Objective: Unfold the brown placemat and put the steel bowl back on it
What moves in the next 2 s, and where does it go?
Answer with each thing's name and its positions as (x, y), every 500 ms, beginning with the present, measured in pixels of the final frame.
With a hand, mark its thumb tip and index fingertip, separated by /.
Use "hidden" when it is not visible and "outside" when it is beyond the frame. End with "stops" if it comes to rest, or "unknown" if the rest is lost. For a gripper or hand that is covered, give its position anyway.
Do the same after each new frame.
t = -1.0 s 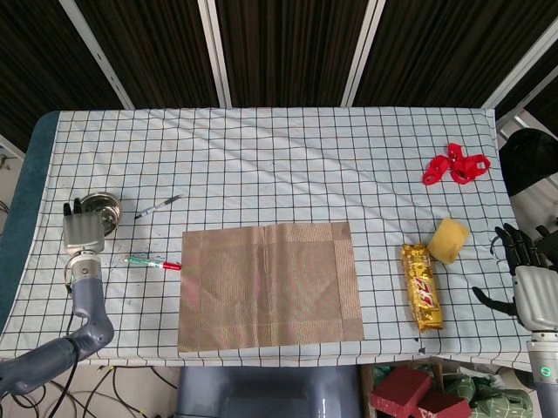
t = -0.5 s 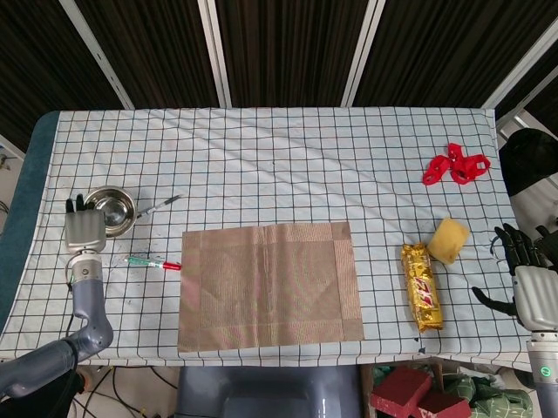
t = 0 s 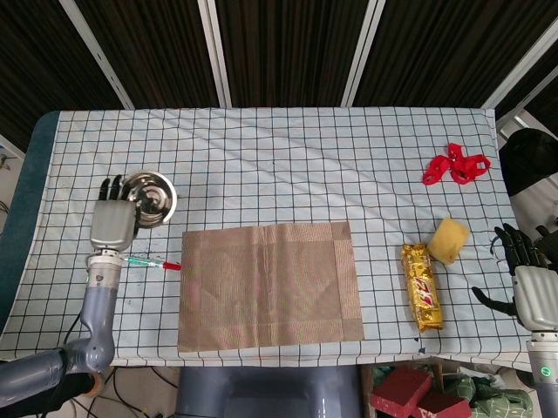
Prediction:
steel bowl: (148, 199) (236, 259) (251, 265) stops
left robot hand: (137, 206)/(129, 185) (227, 258)/(231, 241) (240, 264)/(242, 249) (219, 276)/(236, 238) (170, 267)/(182, 213)

